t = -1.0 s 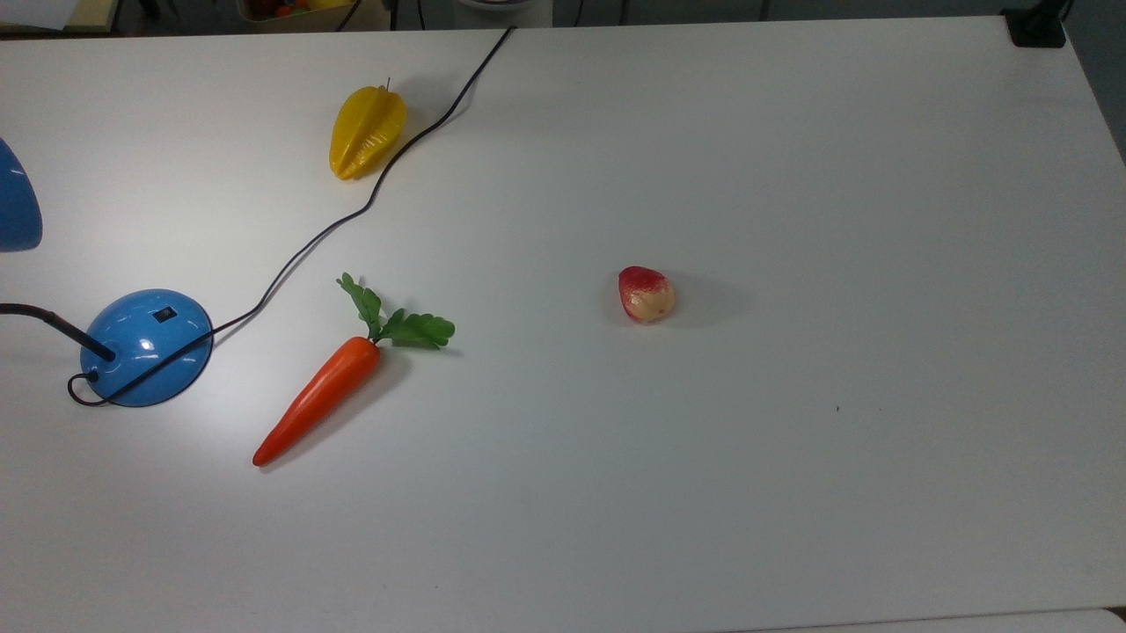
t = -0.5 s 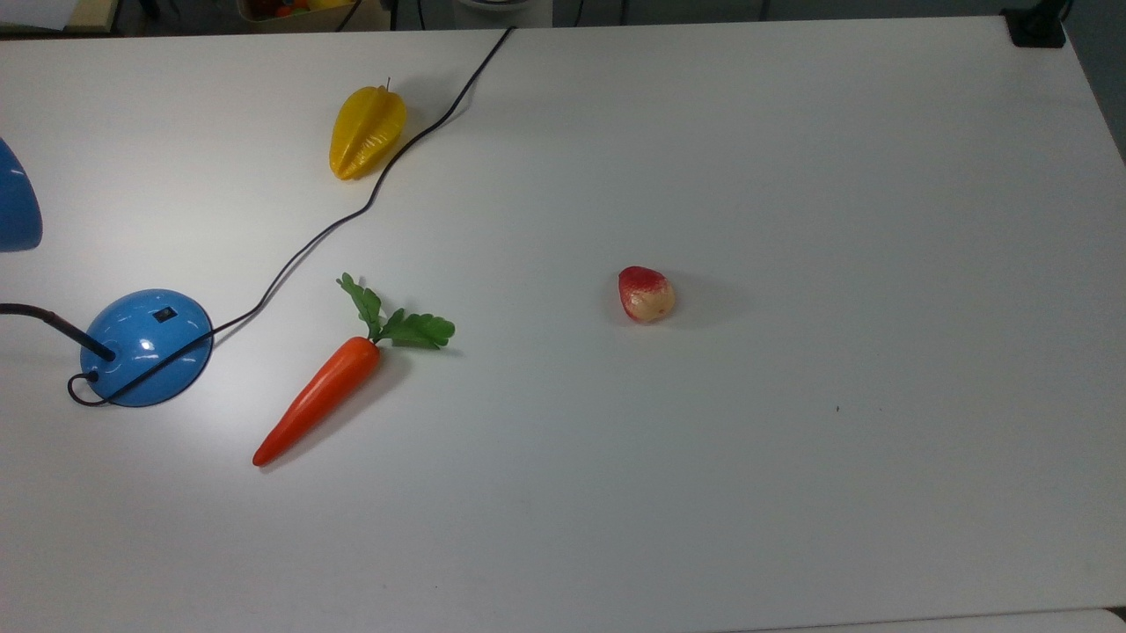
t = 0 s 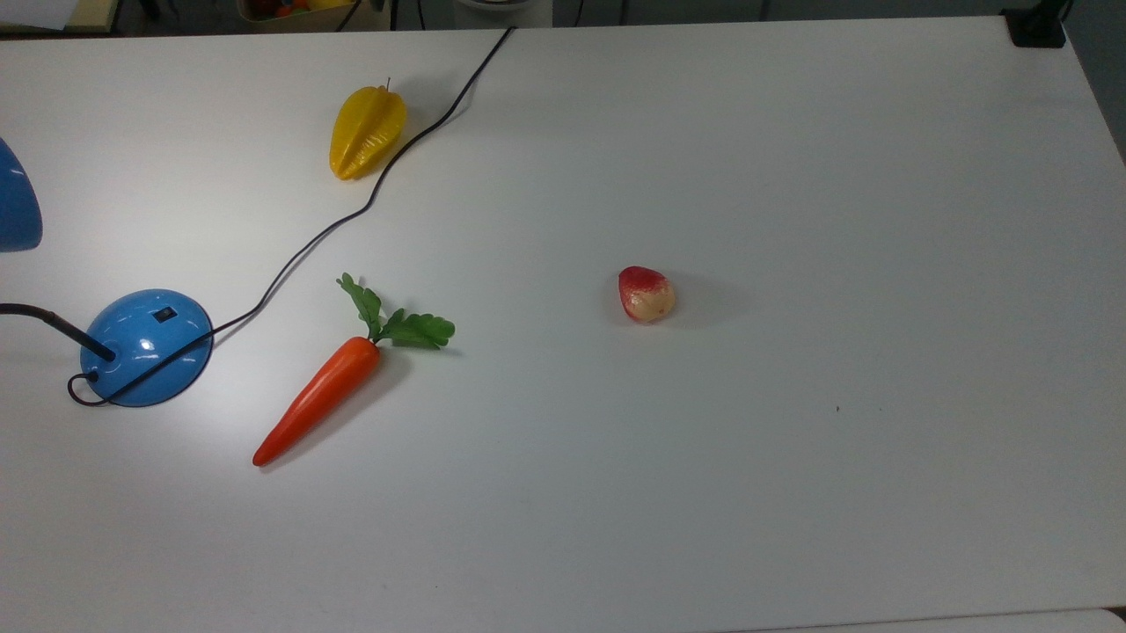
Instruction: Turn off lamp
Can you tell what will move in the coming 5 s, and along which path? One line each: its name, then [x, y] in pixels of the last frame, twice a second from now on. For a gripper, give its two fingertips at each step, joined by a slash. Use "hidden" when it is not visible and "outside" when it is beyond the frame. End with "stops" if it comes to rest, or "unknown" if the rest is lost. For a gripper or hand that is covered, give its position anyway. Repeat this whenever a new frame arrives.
gripper: outside/[374, 3] [329, 13]/[343, 14] [266, 86]/[267, 86] [202, 190]/[202, 190] [147, 251]/[147, 251] [142, 279]/[143, 279] [159, 301]/[160, 302] [162, 307]/[162, 307] [167, 309]/[168, 310] [168, 310]/[168, 310] [208, 299]/[209, 299]

